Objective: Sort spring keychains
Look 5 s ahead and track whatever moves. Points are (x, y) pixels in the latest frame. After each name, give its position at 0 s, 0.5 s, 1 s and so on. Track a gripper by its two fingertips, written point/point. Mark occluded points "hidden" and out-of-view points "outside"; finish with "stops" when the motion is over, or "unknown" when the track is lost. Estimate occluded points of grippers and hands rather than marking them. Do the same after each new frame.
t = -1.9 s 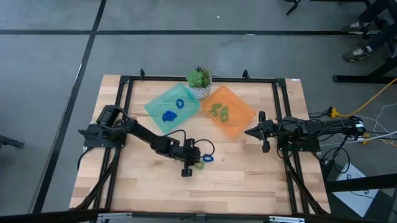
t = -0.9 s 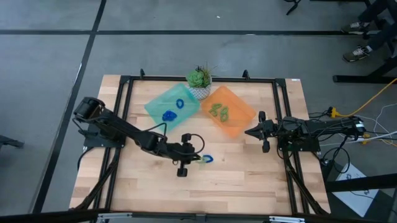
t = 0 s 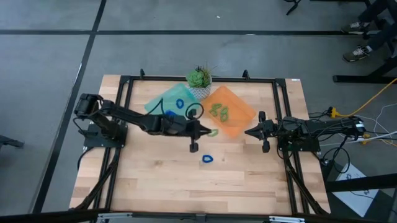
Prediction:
green spring keychain: (213, 133) (214, 118) (215, 106) stops
robot's left gripper: (211, 132)/(211, 133) (212, 119)/(212, 120) (211, 106)/(211, 107) (217, 102)/(217, 103) (218, 103)/(219, 104) (218, 101)/(219, 104) (220, 107)/(221, 113) (220, 118)/(220, 124) (208, 140)/(206, 146) (193, 164)/(190, 169) (193, 167)/(189, 172)

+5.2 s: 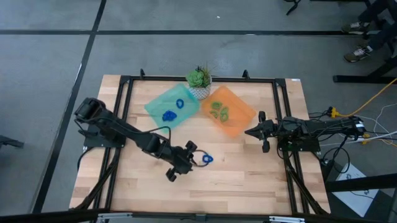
blue spring keychain: (208, 159) (208, 159) (208, 159) hidden hidden hidden hidden hidden (198, 156) (189, 150) (182, 138)
robot's left gripper: (196, 164)/(193, 170) (205, 161)/(201, 166) (210, 158)/(208, 164) (210, 160)/(209, 165) (208, 159)/(207, 164) (207, 161)/(207, 163) (206, 160)/(206, 161) (205, 156)/(205, 157) (201, 159)/(200, 161) (189, 156)/(189, 157) (178, 142)/(178, 143)

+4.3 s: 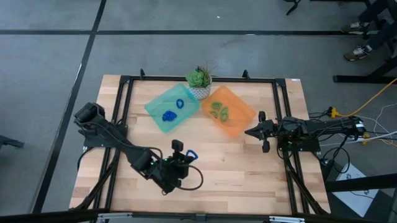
blue spring keychain: (192, 155) (185, 143) (177, 131) (171, 120) (169, 114) (166, 109) (164, 105) (164, 111) stops
robot's left gripper: (194, 157)/(193, 158) (181, 148)/(181, 149) (176, 135)/(176, 135) (172, 120)/(172, 121) (163, 112)/(163, 112) (168, 108)/(168, 108) (166, 105)/(167, 106) (166, 107)/(167, 109) (172, 103)/(174, 107) (178, 118)/(179, 123) (170, 139)/(170, 141)

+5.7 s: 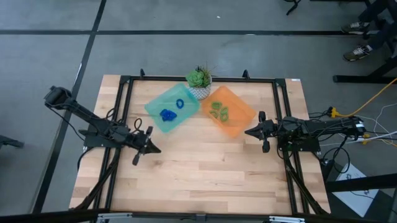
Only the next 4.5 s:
robot's left gripper: (161, 152)/(161, 152) (159, 156)/(159, 156) (157, 143)/(157, 143) (157, 129)/(157, 129) (157, 121)/(157, 121) stops

